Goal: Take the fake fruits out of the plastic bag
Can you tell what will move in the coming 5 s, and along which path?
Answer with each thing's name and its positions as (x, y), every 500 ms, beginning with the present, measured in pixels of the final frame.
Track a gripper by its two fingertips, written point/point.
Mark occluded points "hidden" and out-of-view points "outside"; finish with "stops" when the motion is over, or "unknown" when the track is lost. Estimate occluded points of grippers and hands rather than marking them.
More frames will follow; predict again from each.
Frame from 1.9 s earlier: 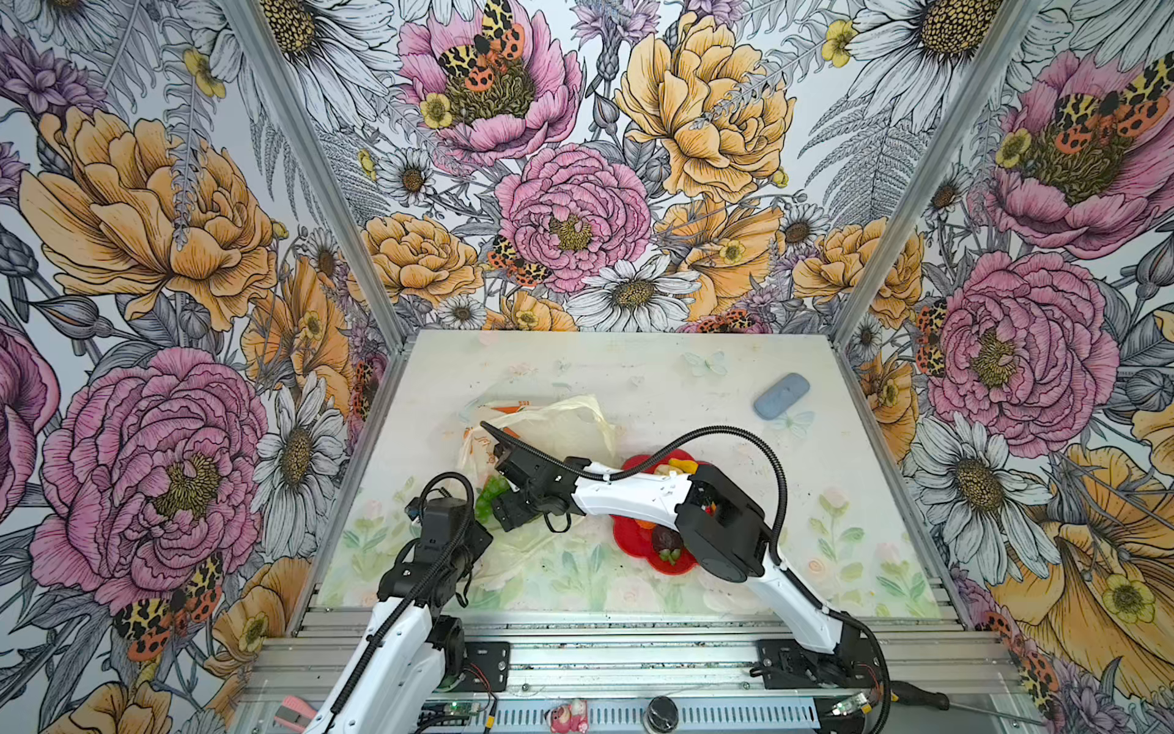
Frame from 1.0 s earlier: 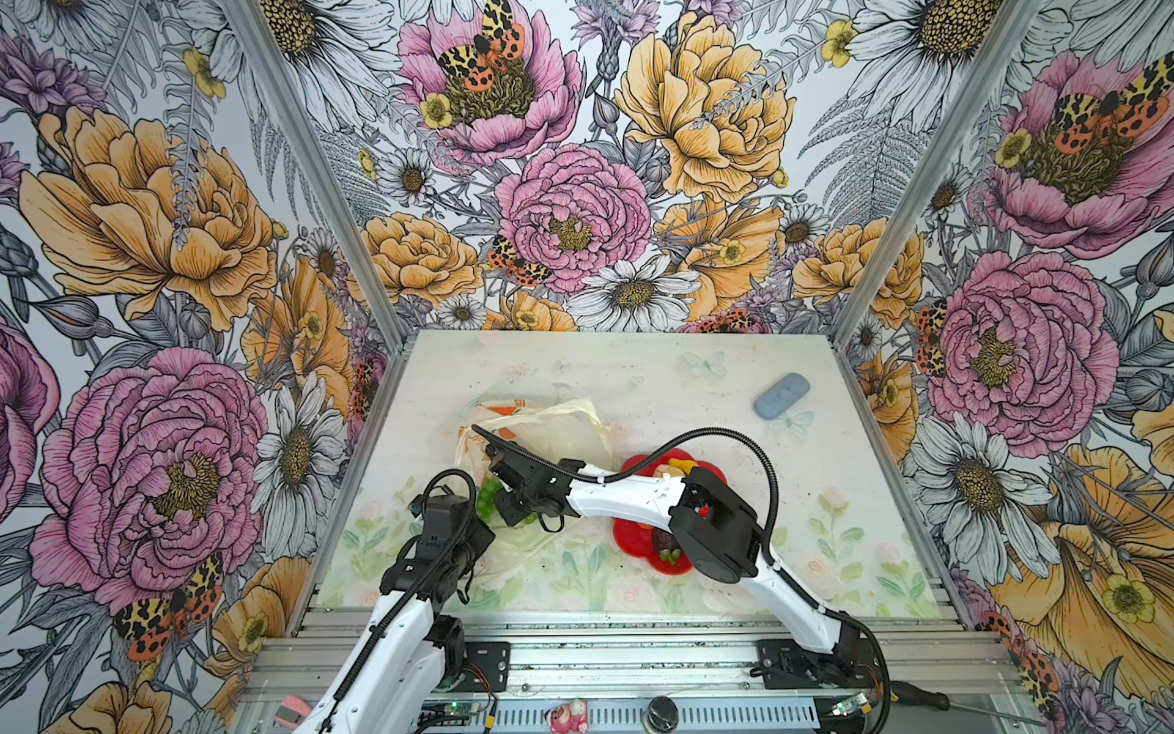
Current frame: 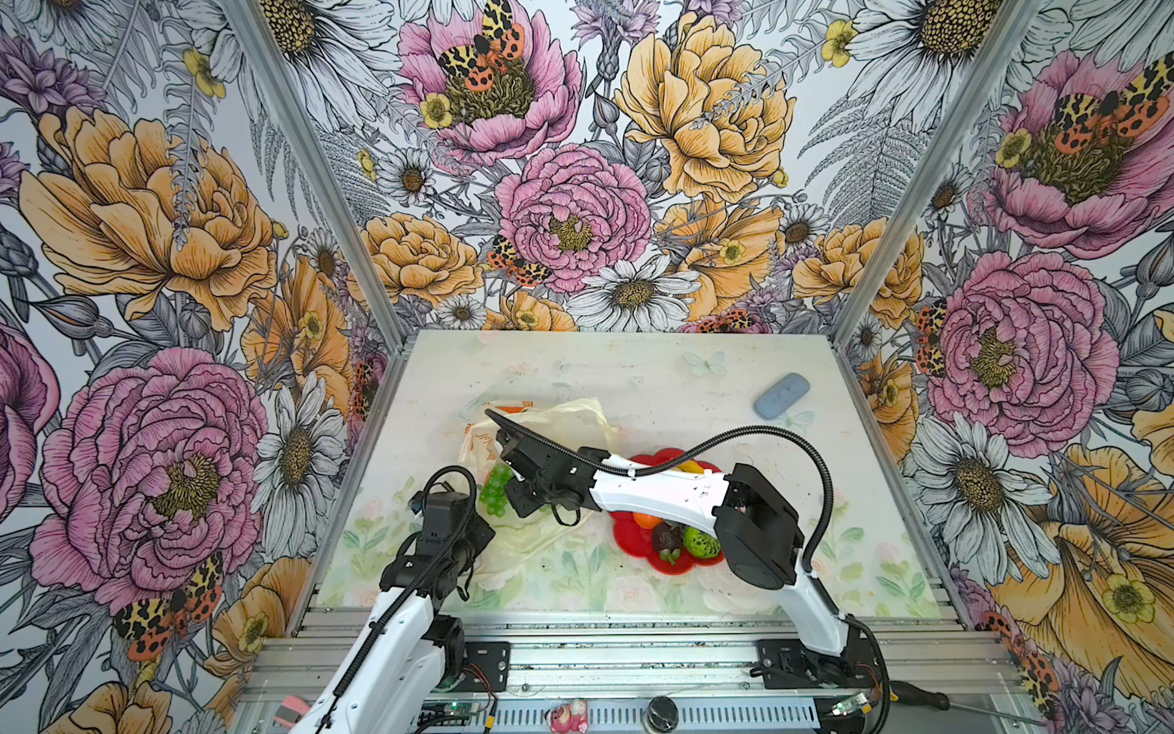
green grape bunch: (499, 488) (525, 487) (551, 486) (593, 502) (615, 515) (626, 522) (626, 518) (627, 510) (627, 505) (631, 500) (638, 496)
robot's left gripper: (478, 529)/(479, 529) (475, 521)/(475, 520) (464, 510)/(465, 510) (461, 508)/(461, 507) (459, 504)/(460, 504) (459, 504)/(459, 503) (459, 504)/(459, 503) (459, 504)/(459, 503) (459, 504)/(459, 503) (460, 506)/(461, 505) (469, 505)/(469, 504)
robot's right gripper: (512, 492)/(520, 487) (529, 490)/(536, 485) (562, 491)/(569, 486) (617, 497)/(624, 492) (648, 514)/(655, 508) (644, 515)/(650, 508) (645, 508)/(652, 497) (645, 499)/(657, 476) (640, 488)/(654, 465) (643, 485)/(664, 460) (676, 459)/(710, 442)

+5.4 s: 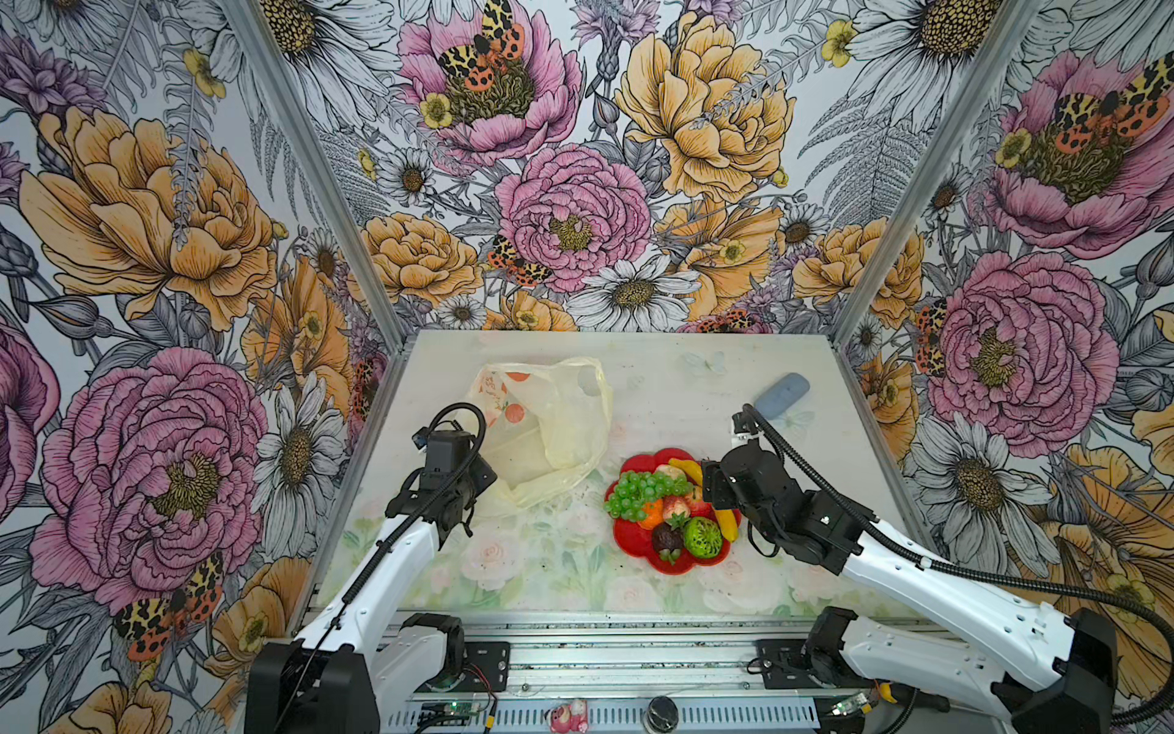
green grape bunch: (644, 492) (644, 492) (644, 492) (644, 492) (644, 492) (644, 492) (629, 490) (609, 489) (589, 487) stops
pale yellow plastic bag: (539, 429) (578, 379) (615, 361) (634, 354) stops
red plate with fake fruits: (671, 510) (671, 510) (671, 510) (671, 510) (671, 510) (671, 510) (657, 506) (638, 500) (618, 493) stops
robot's left gripper: (477, 471)/(478, 471) (515, 397)/(515, 396) (573, 361)/(574, 361) (578, 364)/(603, 357) (563, 359)/(608, 353) (525, 407)/(571, 396) (493, 433)/(536, 415) (474, 458)/(516, 438) (470, 459)/(513, 439) (442, 453)/(484, 427) (406, 447)/(452, 424)
robot's right gripper: (703, 464)/(742, 461) (709, 476)/(749, 480) (712, 480)/(754, 488) (719, 481)/(762, 497) (724, 483)/(763, 507) (712, 499)/(742, 529) (685, 491)/(710, 521) (646, 470)/(670, 498) (636, 461)/(661, 488) (702, 438)/(725, 468) (782, 432)/(825, 455)

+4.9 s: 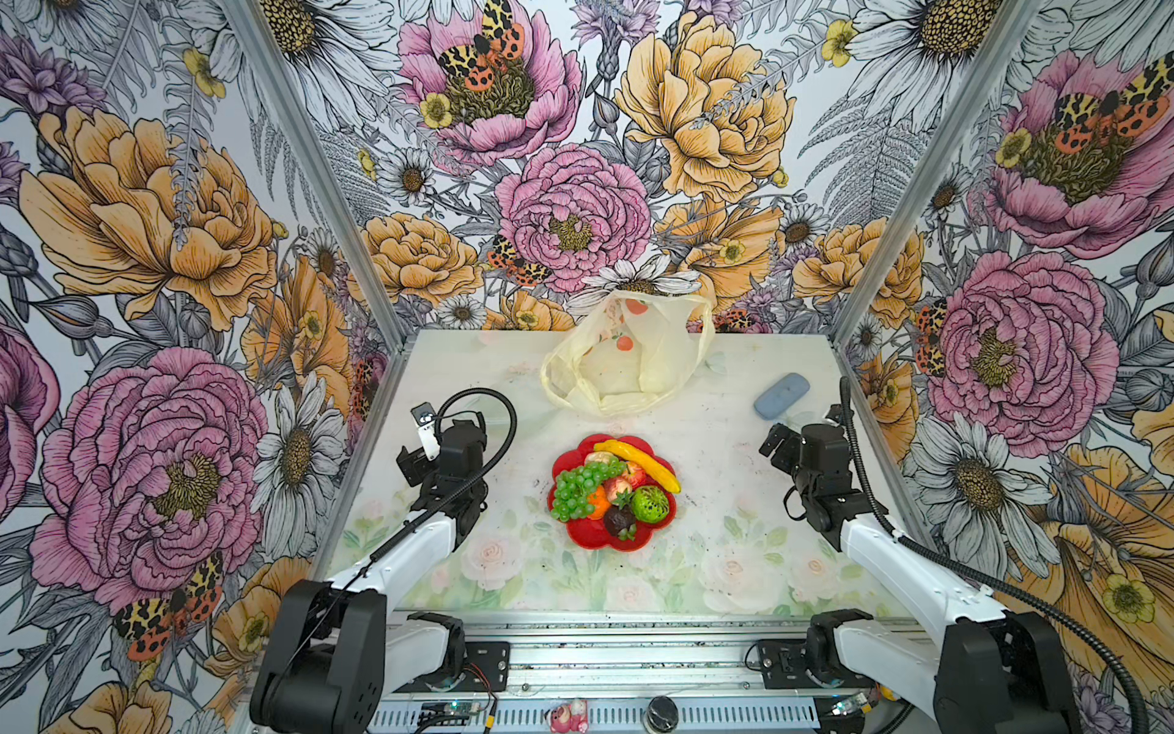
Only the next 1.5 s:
robot's left gripper: (407, 447)/(454, 423) (418, 440)/(465, 426) (434, 430)/(480, 421) (434, 429)/(480, 420)

